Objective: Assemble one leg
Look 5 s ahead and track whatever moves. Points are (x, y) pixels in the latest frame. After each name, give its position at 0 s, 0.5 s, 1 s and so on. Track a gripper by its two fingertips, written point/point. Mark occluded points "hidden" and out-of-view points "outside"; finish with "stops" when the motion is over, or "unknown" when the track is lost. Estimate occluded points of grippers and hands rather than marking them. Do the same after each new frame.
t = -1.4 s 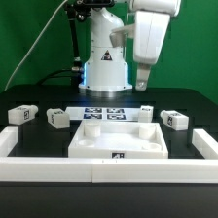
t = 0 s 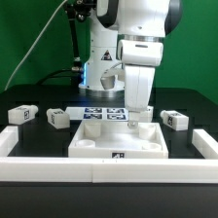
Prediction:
white square tabletop: (119, 142) (119, 142) (119, 142) (119, 142) (118, 142) (121, 143) (130, 144) (137, 144) (159, 145) (162, 145) (162, 145)
gripper: (132, 127)/(132, 118) (133, 128)/(133, 119) (130, 131)/(130, 121) (130, 134)/(130, 126) (130, 131)/(130, 129) (130, 130)/(130, 130) (132, 132)/(132, 131) (136, 132)/(135, 131) (157, 134)/(156, 133) (161, 134)/(161, 133) (164, 138)/(158, 129)

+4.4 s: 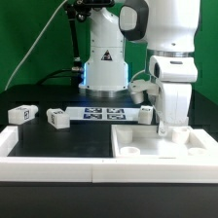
gripper: (161, 134)/(161, 133) (163, 137)/(159, 130) (164, 139)/(158, 128) (169, 119)/(163, 111) (169, 110)/(167, 103) (166, 111)/(181, 107) (173, 112)/(196, 109) (172, 113)/(195, 110) (170, 115)/(193, 112) (165, 118)/(188, 116) (166, 122)/(189, 120)

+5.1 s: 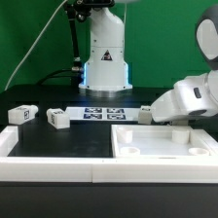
white table leg with markers: (175, 120) (176, 120) (177, 108) (176, 82) (181, 84) (183, 85) (189, 85) (194, 84) (198, 86) (201, 94) (203, 107)
gripper: (166, 123)/(188, 121) (172, 124)/(183, 123) (173, 119)/(183, 118) (175, 79)/(186, 78) (179, 85)/(190, 84) (181, 86)/(193, 85) (183, 82)/(196, 81) (188, 78)/(202, 78) (192, 80)/(207, 79) (193, 85)/(209, 85) (197, 101)/(212, 100)

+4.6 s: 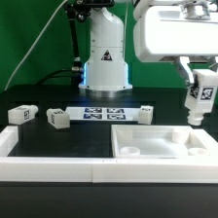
white table leg with markers: (202, 96) (203, 110) (204, 124) (204, 131) (201, 132) stops
gripper: (196, 87)/(212, 87) (197, 104)/(212, 103) (200, 114)/(215, 113) (199, 121)/(214, 120) (198, 123)/(213, 122) (188, 124)/outside (191, 118)/outside (195, 113)/outside (187, 116)/outside (185, 119)/(213, 115) (192, 118)/(207, 116)

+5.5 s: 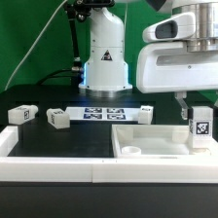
gripper: (192, 119)/(211, 118) (192, 119)/(211, 120) (192, 119)/(210, 120) (189, 117)/outside (194, 118)/outside (195, 119)/outside (199, 118)/(215, 115) (202, 117)/(212, 115) (197, 117)/(214, 117) (194, 119)/(213, 119) (192, 119)/(210, 119)

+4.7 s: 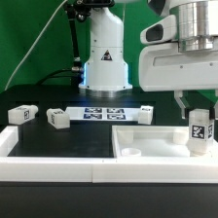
gripper: (193, 119)/(211, 119) (186, 119)/(216, 119) (187, 117)/outside (190, 118)/outside (191, 119)/(215, 115) (198, 118)/(208, 116) (197, 118)/(211, 117) (194, 118)/(213, 118) (193, 118)/(211, 119) (192, 118)/(211, 119) (181, 119)/outside

